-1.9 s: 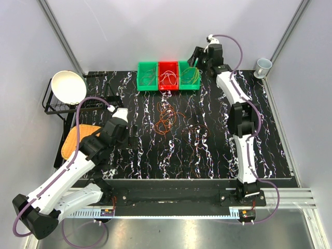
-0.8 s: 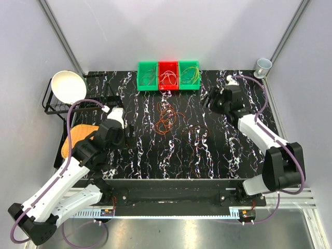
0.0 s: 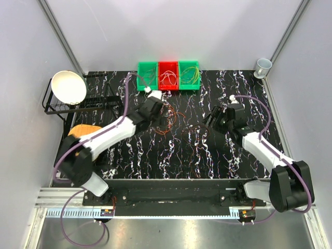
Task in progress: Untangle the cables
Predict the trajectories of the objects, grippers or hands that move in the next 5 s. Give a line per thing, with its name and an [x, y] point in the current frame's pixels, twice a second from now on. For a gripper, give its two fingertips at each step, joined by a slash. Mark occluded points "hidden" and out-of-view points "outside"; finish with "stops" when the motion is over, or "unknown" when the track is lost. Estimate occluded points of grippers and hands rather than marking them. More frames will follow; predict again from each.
orange cable: [167, 119] [167, 120] [167, 121] [167, 121] [168, 120] [166, 119] [165, 122] [163, 123] [161, 120] [158, 118] [158, 118]
robot's left gripper: [148, 120]/[163, 121] [157, 112]/[168, 115] [161, 114]/[169, 116] [166, 115]/[166, 115] [167, 107]/[167, 107] [166, 102]/[166, 102] [162, 106]/[162, 106] [159, 101]/[159, 101] [155, 95]/[155, 95] [151, 93]/[151, 93] [147, 91]/[147, 91]
robot's right gripper: [202, 122]/[212, 126] [201, 127]/[211, 131] [199, 127]/[209, 132] [199, 128]/[208, 132] [197, 128]/[206, 132] [190, 118]/[197, 119] [175, 128]/[180, 126] [167, 135]/[172, 133] [157, 137]/[163, 132] [150, 138]/[157, 132] [151, 134]/[159, 128]

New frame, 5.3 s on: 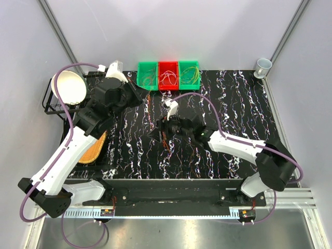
orange cable: [157, 118] [156, 119] [158, 124] [166, 125] [170, 125] [171, 125] [170, 126] [169, 126] [168, 121] [172, 117] [191, 113]
robot's left gripper: [147, 91]/[147, 91] [146, 90]/[146, 90] [139, 102]/[147, 99] [137, 122]/[151, 119] [142, 123]/[152, 123] [146, 122]/[156, 125] [154, 123]/[162, 126] [165, 126]/[166, 126] [157, 123]/[157, 123] [153, 118]/[155, 118] [133, 120]/[150, 118]
robot's right gripper: [149, 135]/[157, 128] [151, 130]/[151, 130] [153, 123]/[153, 123] [160, 109]/[160, 109] [159, 109]/[159, 109] [158, 108]/[158, 108] [158, 109]/[158, 109] [157, 109]/[157, 109] [179, 101]/[179, 101] [191, 103]/[191, 103] [180, 89]/[180, 89]

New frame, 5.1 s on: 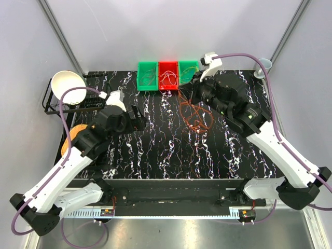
orange cable: [194, 112] [177, 99] [179, 86] [175, 76] [169, 67] [169, 73] [169, 79] [168, 74] [168, 65] [168, 68] [168, 73]
robot's left gripper: [128, 122]/[146, 119] [110, 134]/[128, 133] [102, 137]/[122, 135] [99, 137]/[119, 135] [99, 137]/[119, 135] [98, 137]/[118, 135] stops
robot's right gripper: [180, 86]/[180, 86] [171, 67]/[171, 67] [172, 51]/[172, 51] [172, 43]/[172, 43] [169, 37]/[169, 37] [168, 51]/[168, 51] [166, 58]/[166, 58] [164, 49]/[164, 49] [164, 38]/[164, 38] [165, 40]/[165, 40] [165, 52]/[165, 52]

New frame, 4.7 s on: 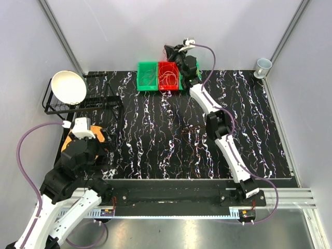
robot's left gripper: [96, 136]/[116, 134] [96, 136]/[116, 134] [96, 136]/[116, 134] [96, 136]/[115, 134] [97, 136]/[117, 134] [114, 136]/[133, 135] [156, 127]/[173, 131] [187, 128]/[201, 134] [195, 132]/[207, 137] [198, 136]/[208, 140] [205, 138]/[205, 138]
robot's right gripper: [165, 46]/[165, 46] [165, 55]/[165, 55] [166, 74]/[166, 74] [163, 64]/[168, 64] [166, 62]/[175, 63] [184, 77]/[195, 79] [207, 101]/[218, 106] [218, 108]/[229, 116] stops

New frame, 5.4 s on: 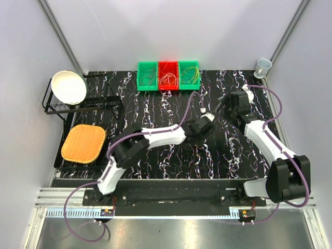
dark brown cable: [195, 144] [193, 146] [192, 149] [190, 152] [189, 155] [189, 158] [189, 160] [189, 161] [188, 160] [186, 158] [183, 151]
robot's left gripper: [201, 141]/[201, 141] [193, 131]/[193, 131] [190, 131]/[190, 131] [190, 136]/[190, 136] [186, 146]/[186, 146] [185, 148]/[185, 148] [180, 151]/[190, 156] [180, 152]/[189, 158] [183, 155]/[187, 158] [184, 156]/[184, 156] [184, 149]/[184, 149]
robot's right gripper: [216, 109]/[227, 116] [209, 111]/[219, 118] [199, 115]/[205, 122] [197, 122]/[203, 129] [199, 136]/[207, 143] [191, 139]/[199, 144] [196, 140]/[204, 144] [197, 138]/[206, 142] [198, 140]/[206, 144] [197, 140]/[206, 144] [198, 127]/[207, 131]

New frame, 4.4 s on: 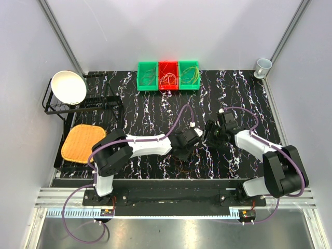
dark brown cable: [187, 160] [184, 152] [180, 144] [174, 107] [162, 83] [151, 64] [151, 70] [151, 74] stops
robot's left gripper: [184, 156]/[185, 157] [183, 154]/[183, 154] [182, 132]/[182, 132] [172, 97]/[172, 97] [154, 65]/[154, 65] [143, 55]/[143, 55] [147, 62]/[147, 62] [143, 67]/[143, 67] [139, 71]/[146, 68] [137, 75]/[150, 70] [143, 72]/[158, 67]
robot's right gripper: [197, 140]/[206, 144] [198, 134]/[206, 138] [200, 121]/[209, 126] [203, 120]/[212, 125] [202, 121]/[211, 126] [200, 124]/[208, 129] [198, 125]/[207, 130] [197, 126]/[206, 131] [197, 126]/[206, 131] [197, 126]/[205, 131] [198, 121]/[206, 126]

